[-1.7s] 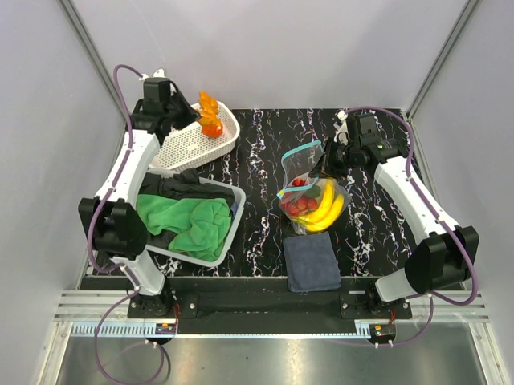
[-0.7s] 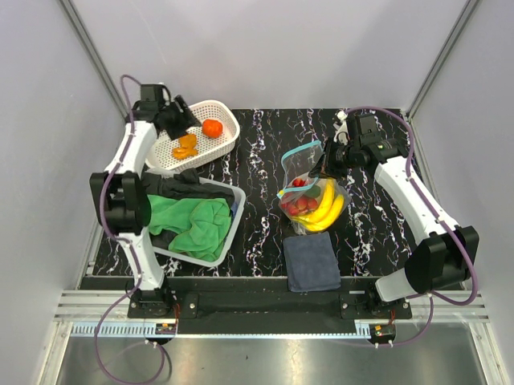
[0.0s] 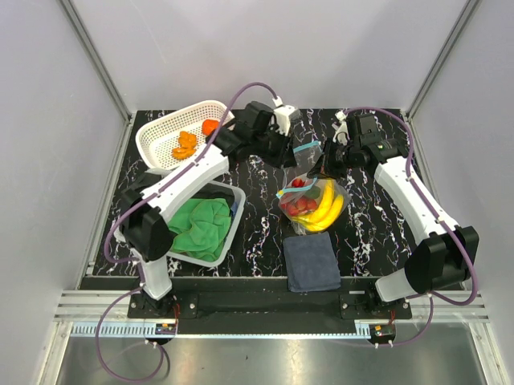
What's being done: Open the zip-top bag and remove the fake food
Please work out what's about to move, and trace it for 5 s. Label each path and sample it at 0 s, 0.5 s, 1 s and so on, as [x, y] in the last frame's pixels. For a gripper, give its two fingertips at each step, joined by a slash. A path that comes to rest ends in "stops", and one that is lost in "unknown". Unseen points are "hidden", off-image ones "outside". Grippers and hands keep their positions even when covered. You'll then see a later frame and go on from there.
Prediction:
orange ginger-shaped toy food: [186, 146] [186, 146] [186, 146] [186, 146] [186, 146] [186, 146] [186, 146] [186, 146] [186, 146] [169, 152] [166, 152]
red berry bunch: [301, 198] [301, 198] [301, 199] [300, 201] [299, 189] [287, 169] [259, 140] [231, 111] [195, 119] [185, 136] [184, 137]
white toy radish: hidden hidden hidden hidden hidden [310, 198] [311, 197] [311, 196] [312, 195] [313, 194] [297, 175]
yellow banana bunch: [320, 207] [320, 207] [320, 207] [320, 207] [319, 208] [319, 208] [319, 208] [320, 208] [320, 207] [320, 205] [306, 192]
clear zip-top bag: [312, 189] [312, 189] [312, 190] [311, 192] [309, 192] [309, 191] [310, 190] [311, 189] [311, 189] [312, 188] [298, 175]
robot's left gripper: [293, 163]/[296, 165] [297, 183]/[301, 185] [291, 190]/[299, 194] [292, 189]/[295, 190] [296, 184]/[296, 184] [301, 153]/[301, 153] [286, 134]/[286, 134] [228, 87]/[228, 87] [183, 92]/[186, 91] [196, 111]/[208, 107] [278, 142]/[283, 143]
robot's right gripper: [309, 175]/[309, 175] [309, 176]/[309, 176] [309, 176]/[309, 176] [310, 177]/[310, 177] [310, 179]/[310, 179] [313, 179]/[313, 179] [316, 178]/[316, 178] [316, 178]/[316, 178] [315, 176]/[315, 176] [314, 175]/[314, 175] [307, 164]/[307, 164]

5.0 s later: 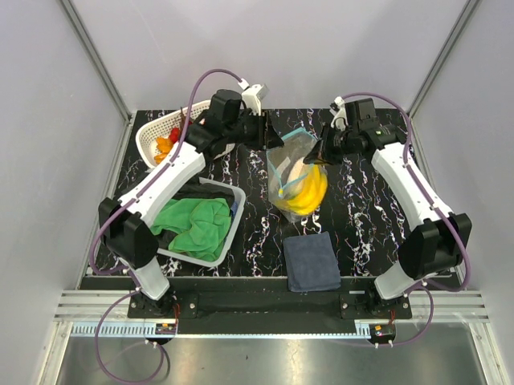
white toy radish: [295, 173] [288, 168] [288, 168] [288, 168] [288, 169] [288, 169] [290, 167] [298, 165] [305, 160] [297, 129] [242, 107]
yellow banana bunch: [304, 191] [296, 183] [296, 183] [297, 183] [298, 184] [299, 184] [293, 187] [291, 185] [288, 184] [287, 181] [288, 179]
robot's left gripper: [278, 142]/[283, 143] [291, 168]/[295, 169] [291, 160]/[295, 161] [290, 167]/[295, 168] [284, 168]/[294, 171] [283, 174]/[295, 177] [286, 168]/[298, 171] [294, 165]/[305, 167] [299, 170]/[308, 173] [306, 134]/[313, 134] [236, 105]/[246, 98]
robot's right gripper: [306, 161]/[306, 161] [301, 164]/[301, 164] [300, 160]/[300, 160] [299, 158]/[299, 158] [299, 160]/[299, 160] [300, 164]/[300, 164] [303, 168]/[303, 168] [312, 168]/[312, 168] [318, 167]/[318, 167] stops

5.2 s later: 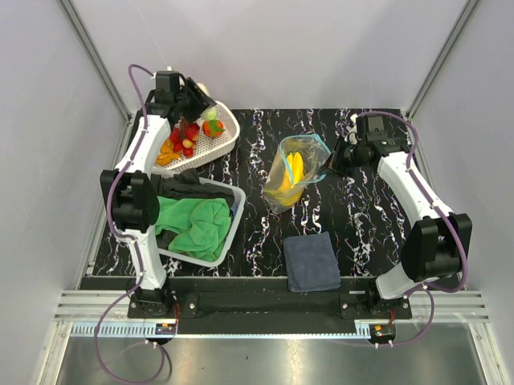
white toy radish: [206, 106] [202, 127] [205, 133] stops
yellow banana bunch: [288, 179] [288, 179] [288, 179] [297, 183] [302, 186] [301, 187] [301, 190] [301, 192] [301, 192] [303, 181] [302, 162]
clear zip-top bag: [294, 172] [294, 172] [291, 173] [295, 173] [296, 173] [294, 177] [293, 180] [293, 184] [294, 184] [295, 174] [290, 156]
robot's left gripper: [206, 112]/[215, 103] [195, 127]/[209, 118] [205, 128]/[221, 121] [290, 139]/[294, 141] [298, 151]/[301, 152] [294, 172]/[295, 173] [290, 190]/[294, 192] [287, 201]/[297, 206] [293, 208]/[293, 208] [298, 192]/[299, 192] [298, 165]/[300, 164]
robot's right gripper: [320, 173]/[320, 173] [319, 173]/[319, 173] [314, 174]/[314, 174] [312, 162]/[312, 162] [306, 162]/[306, 162] [303, 162]/[303, 162] [301, 164]/[301, 164] [301, 168]/[301, 168] [301, 173]/[301, 173] [311, 164]/[329, 174] [322, 178]/[336, 189]

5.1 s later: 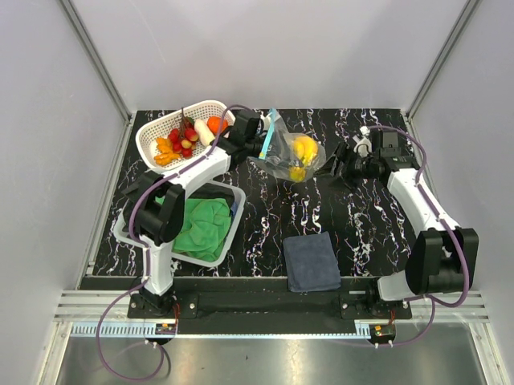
yellow banana bunch: [302, 156] [300, 157] [293, 156] [294, 151] [296, 151] [297, 152] [301, 156] [307, 166] [306, 148] [280, 101] [210, 115]
clear zip-top bag: [288, 151] [290, 152] [290, 154] [292, 151] [292, 152] [291, 157] [293, 161] [301, 160] [316, 152] [335, 158] [337, 168]
robot's left gripper: [300, 166]/[301, 165] [301, 166]/[302, 165] [290, 165]/[292, 164] [290, 160]/[291, 160] [291, 169]/[293, 169] [294, 167]/[296, 167] [299, 163]/[301, 162] [302, 182]/[303, 181] [313, 173]/[313, 173] [284, 120]/[284, 119] [203, 132]/[205, 131]
robot's right gripper: [315, 175]/[327, 186] [314, 177]/[314, 177] [321, 185]/[321, 185] [321, 179]/[336, 188] [304, 157]/[324, 161] [297, 169]/[311, 170] [313, 182]/[313, 182] [325, 177]/[325, 177] [332, 167]/[332, 167] [348, 171]/[349, 171] [340, 177]/[359, 180]

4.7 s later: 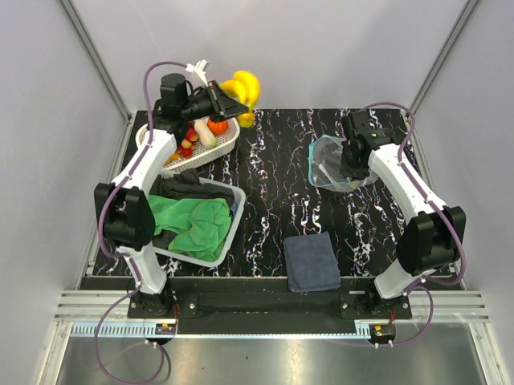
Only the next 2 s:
yellow banana bunch: [240, 95] [187, 130] [184, 135] [178, 144] [167, 148]
robot's left gripper: [248, 109]/[249, 109] [189, 139]/[191, 138] [181, 144]/[183, 143] [177, 148]/[198, 139] [245, 170]/[269, 172]
robot's right gripper: [346, 178]/[353, 178] [336, 177]/[358, 180] [331, 178]/[354, 181] [327, 181]/[351, 186] [326, 203]/[352, 212]

